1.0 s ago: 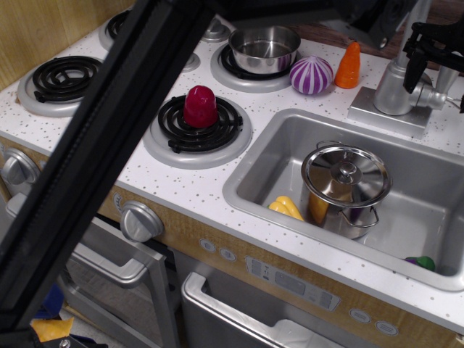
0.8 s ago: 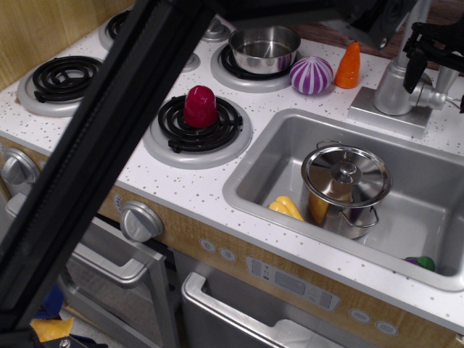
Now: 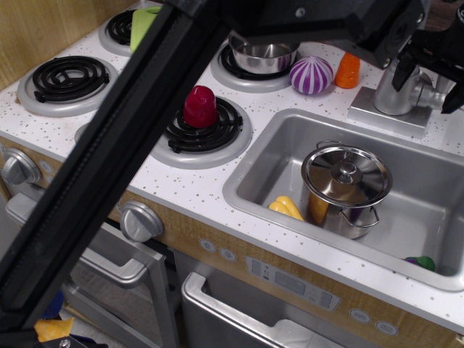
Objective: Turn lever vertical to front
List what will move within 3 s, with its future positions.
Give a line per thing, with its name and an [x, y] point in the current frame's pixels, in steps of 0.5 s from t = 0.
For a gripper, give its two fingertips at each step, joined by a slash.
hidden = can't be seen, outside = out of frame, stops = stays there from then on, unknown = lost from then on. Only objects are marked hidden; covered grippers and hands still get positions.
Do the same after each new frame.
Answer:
silver faucet lever: [444, 82] [444, 82] [444, 82] [443, 82] [442, 84] [436, 97] [432, 109]
black gripper: [397, 91]/[444, 113] [409, 77]/[458, 99] [413, 71]/[460, 91] [413, 77]/[455, 94] [419, 104]/[447, 113] [415, 120]/[443, 128] [410, 136]/[438, 143]

